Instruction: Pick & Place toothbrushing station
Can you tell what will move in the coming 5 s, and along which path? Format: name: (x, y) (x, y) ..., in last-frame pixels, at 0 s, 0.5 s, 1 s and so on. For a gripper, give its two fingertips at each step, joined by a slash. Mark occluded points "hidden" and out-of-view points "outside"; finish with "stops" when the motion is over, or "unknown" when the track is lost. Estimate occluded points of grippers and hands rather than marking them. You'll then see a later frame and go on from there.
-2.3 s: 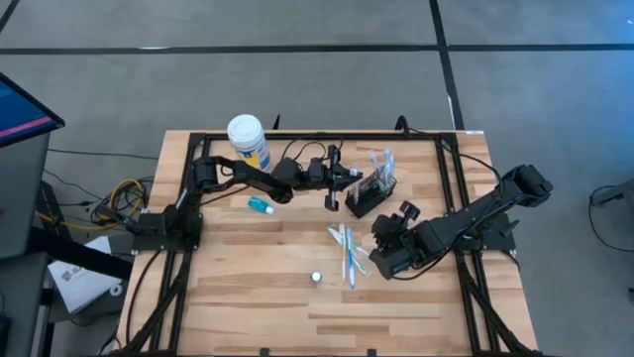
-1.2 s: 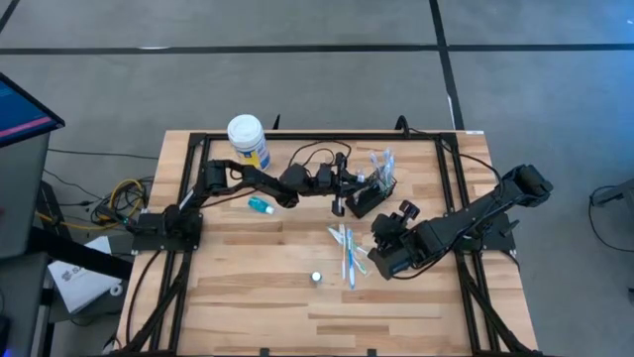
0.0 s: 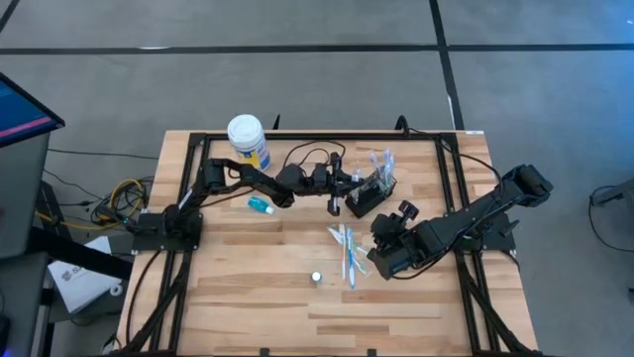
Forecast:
robot's left gripper: (364, 181)/(364, 182) (364, 176)/(364, 178) (364, 173)/(364, 180) (362, 169)/(362, 176) (358, 167)/(358, 174) (334, 193)/(333, 200) (327, 217)/(326, 224) (323, 231)/(321, 237) stops
robot's right gripper: (374, 227)/(379, 220) (373, 227)/(378, 221) (373, 228)/(378, 221) (373, 228)/(378, 221) (373, 227)/(378, 221) (373, 227)/(377, 220) (367, 232)/(372, 225) (359, 240)/(364, 234) (353, 244)/(358, 240) (353, 245)/(357, 241) (347, 247)/(351, 243)

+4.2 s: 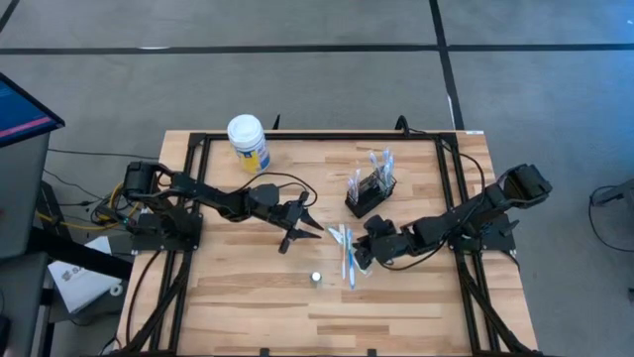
blue toothbrush: (351, 259) (350, 259) (350, 259) (351, 258) (353, 249) (361, 231) (372, 209) (381, 190) (380, 182) (374, 184) (369, 186)
robot's right gripper: (353, 245)/(357, 241) (351, 248)/(355, 244) (347, 246)/(351, 242) (350, 242)/(350, 242) (346, 239)/(346, 239) (359, 216)/(359, 216) (376, 188)/(376, 188) (384, 179)/(384, 179) (383, 172)/(383, 172) (371, 169)/(371, 169) (374, 178)/(374, 178)

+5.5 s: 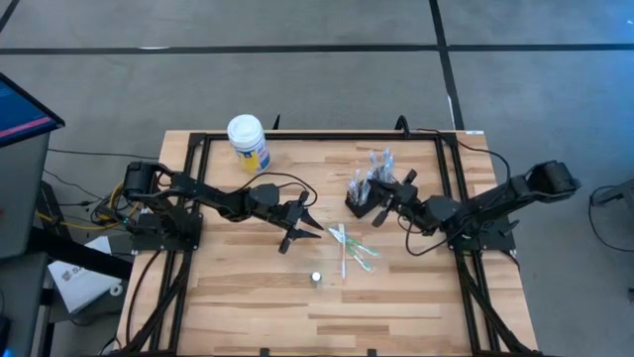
robot's right gripper: (368, 180)/(368, 180) (364, 184)/(364, 184) (361, 189)/(361, 189) (360, 190)/(360, 190) (359, 193)/(362, 188) (367, 192)/(374, 184) (369, 209)/(373, 202) (355, 239)/(358, 231) (351, 241)/(355, 236) (344, 241)/(348, 236) (342, 237)/(345, 233)

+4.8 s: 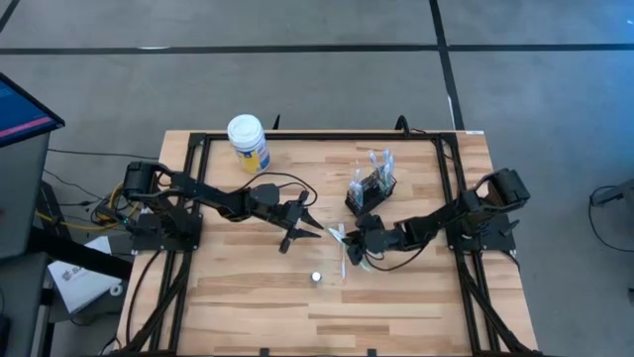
pink toothbrush: (343, 251) (343, 251) (343, 251) (340, 251) (338, 250) (340, 244) (343, 237) stops
robot's left gripper: (323, 230)/(321, 237) (323, 230)/(321, 237) (323, 230)/(321, 237) (323, 230)/(321, 237) (323, 230)/(321, 237) (323, 230)/(321, 237) (323, 230)/(321, 237) (327, 225)/(324, 232) (327, 221)/(324, 229) stops
robot's right gripper: (342, 239)/(346, 235) (342, 238)/(345, 233) (342, 237)/(345, 233) (341, 238)/(345, 234) (334, 238)/(334, 238) (331, 233)/(332, 233) (335, 230)/(335, 230) stops

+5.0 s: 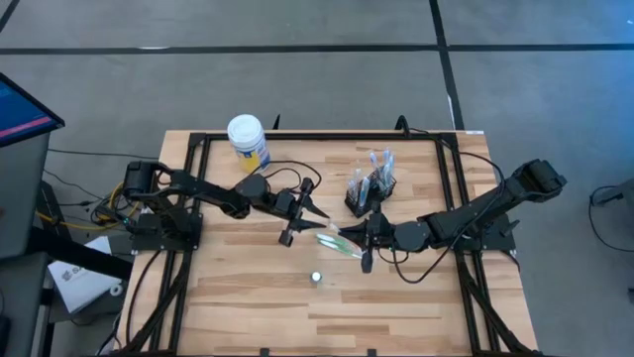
pink toothbrush: (345, 238) (345, 238) (345, 239) (346, 241) (340, 240) (336, 239) (329, 239) (324, 237) (320, 237) stops
robot's right gripper: (339, 232)/(339, 232) (339, 232)/(339, 232) (339, 232)/(339, 232) (339, 232)/(339, 232) (339, 234)/(340, 229) (337, 232)/(340, 220) (336, 233)/(340, 219) (326, 234)/(329, 221) (325, 236)/(327, 222) (323, 235)/(326, 222) (318, 238)/(320, 224)

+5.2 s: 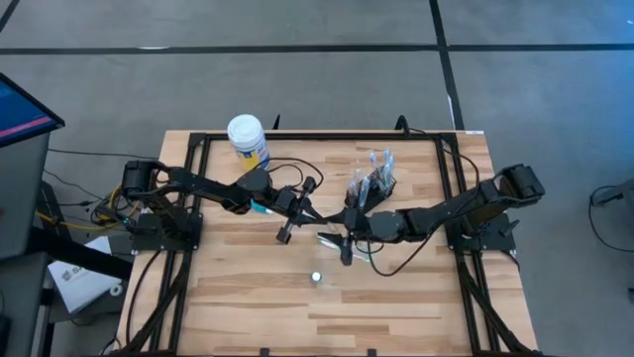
pink toothbrush: (317, 236) (327, 236) (328, 236) (333, 233) (343, 228) (352, 222) (378, 205) (401, 186) (410, 177) (418, 169) (410, 168)
robot's left gripper: (327, 223)/(327, 223) (327, 223)/(327, 223) (327, 224)/(327, 224) (327, 224)/(327, 224) (329, 220)/(328, 223) (316, 212)/(312, 223) stops
robot's right gripper: (318, 235)/(321, 222) (322, 237)/(324, 228) (323, 238)/(325, 229) (325, 233)/(325, 232) (325, 230)/(325, 230) (333, 218)/(333, 217) (373, 194)/(373, 194) (399, 175)/(400, 175) (407, 166)/(407, 166) (413, 159)/(413, 159) (406, 158)/(406, 158)

